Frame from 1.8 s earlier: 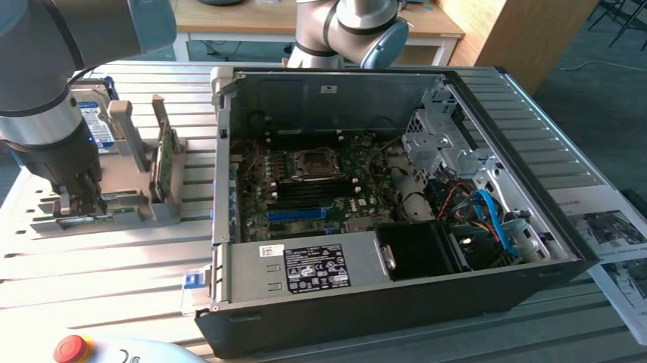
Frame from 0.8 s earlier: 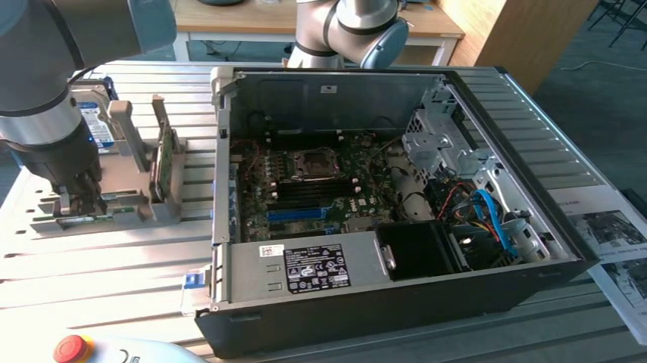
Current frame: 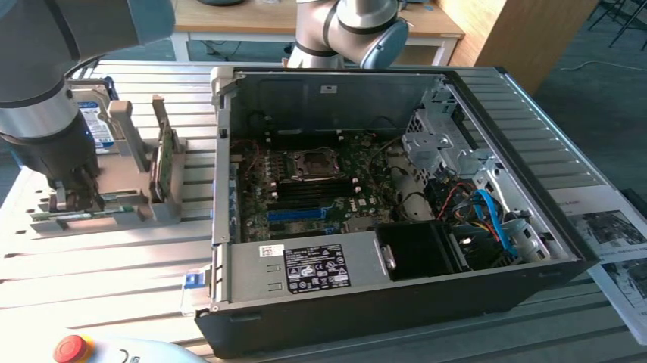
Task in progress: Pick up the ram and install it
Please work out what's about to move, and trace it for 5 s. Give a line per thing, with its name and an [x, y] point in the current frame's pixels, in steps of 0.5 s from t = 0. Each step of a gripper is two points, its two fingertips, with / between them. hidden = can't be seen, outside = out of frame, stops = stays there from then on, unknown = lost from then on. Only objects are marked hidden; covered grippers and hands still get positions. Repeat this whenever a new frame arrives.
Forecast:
green RAM stick: [83, 214] [81, 211] [78, 208] [75, 204] [71, 199] [67, 193] [61, 187] [56, 181] [51, 175] [46, 169] [41, 163]
gripper: [98, 208]/[97, 209] [96, 205]/[96, 206] [94, 202]/[94, 203] [91, 198]/[91, 199] [88, 193]/[88, 194] [85, 187]/[85, 188] [81, 181]/[81, 182] [77, 175]/[77, 176] [73, 168]/[73, 169] [69, 163]/[69, 164] [65, 157]/[65, 158]

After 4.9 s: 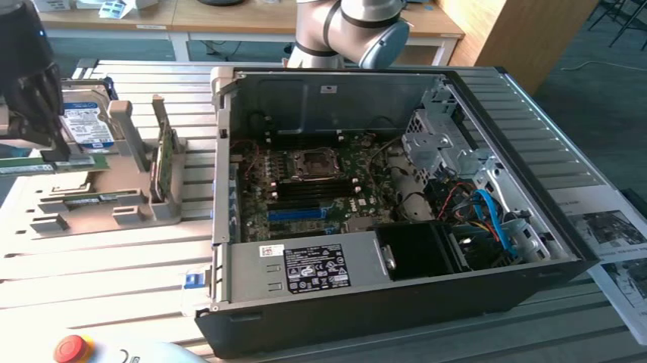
green RAM stick: [42, 164] [37, 159] [33, 154] [31, 151] [29, 149] [30, 148] [33, 148] [36, 147] stops
gripper: [66, 158]/[66, 159] [62, 153]/[62, 154] [58, 147]/[57, 148] [54, 142]/[53, 143] [54, 141]/[53, 142] [55, 141]/[54, 142] [57, 141]/[57, 142] [61, 140]/[60, 141] stops

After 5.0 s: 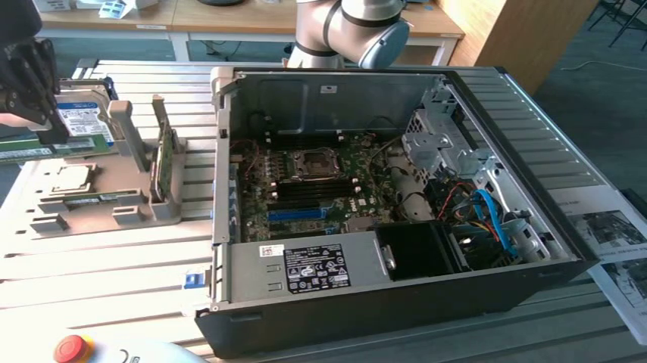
green RAM stick: [39, 147] [39, 147] [39, 147] [39, 147] [40, 147] [40, 146] [40, 146] [39, 143] [36, 136] [31, 132] [27, 129]
gripper: [64, 141]/[64, 142] [65, 141]/[65, 142] [65, 141]/[65, 142] [65, 141]/[65, 142] [65, 140]/[65, 141] [66, 139]/[66, 140] [66, 139]/[66, 140] [66, 139]/[66, 140] [61, 131]/[61, 132] [57, 124]/[57, 125] [55, 121]/[54, 122]

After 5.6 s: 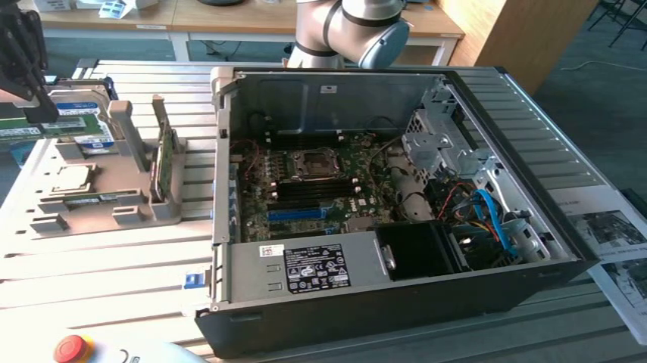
green RAM stick: [27, 129] [34, 130] [40, 130] [46, 131] [56, 132] [69, 133] [83, 134] [97, 134] [111, 134] [123, 135] [136, 136]
gripper: [55, 121]/[54, 122] [55, 121]/[55, 122] [62, 121]/[61, 122] [72, 122]/[72, 123] [83, 124]/[82, 125] [97, 125]/[96, 126] [111, 126]/[111, 127] [125, 126]/[125, 127] [137, 127]/[137, 128] [150, 127]/[149, 128] [161, 128]/[161, 129]

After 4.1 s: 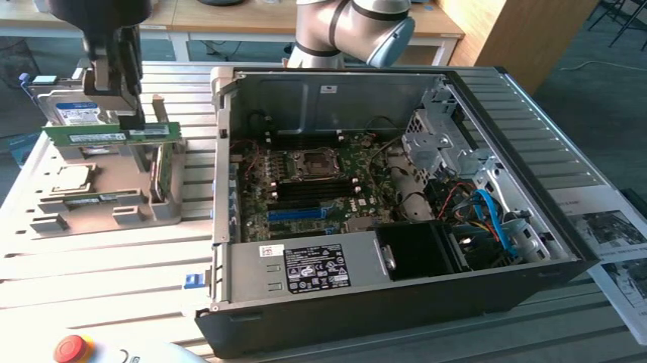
green RAM stick: [113, 134] [126, 135] [138, 136] [150, 136] [161, 136] [173, 137] [187, 137] [201, 137] [213, 137] [220, 137] [223, 136]
gripper: [140, 127]/[140, 128] [152, 127]/[152, 128] [164, 128]/[164, 129] [174, 129]/[174, 130] [186, 129]/[186, 130] [198, 130]/[198, 131] [211, 130]/[211, 131] [223, 130]/[223, 131] [234, 131]/[234, 132] [244, 131]/[244, 132] [247, 130]/[247, 131]

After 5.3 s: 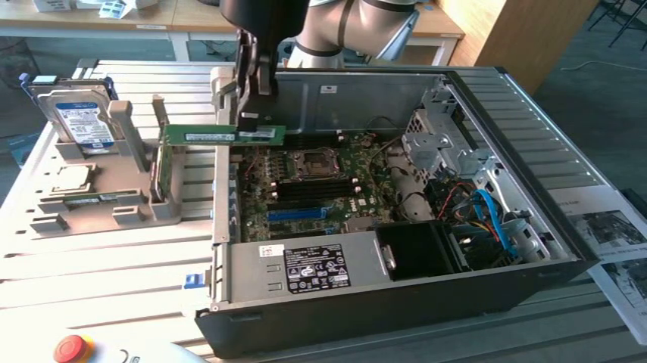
green RAM stick: [224, 135] [227, 135] [231, 135] [236, 134] [256, 136] [275, 137] [292, 137] [302, 136] [308, 137] [311, 137] [314, 138]
gripper: [248, 128]/[248, 129] [249, 127]/[250, 128] [251, 127]/[251, 128] [255, 127]/[255, 128] [273, 128]/[274, 129] [292, 128]/[292, 129] [311, 129]/[311, 130] [324, 129]/[324, 130] [324, 129]/[325, 130] [327, 129]/[327, 130] [333, 129]/[334, 130]

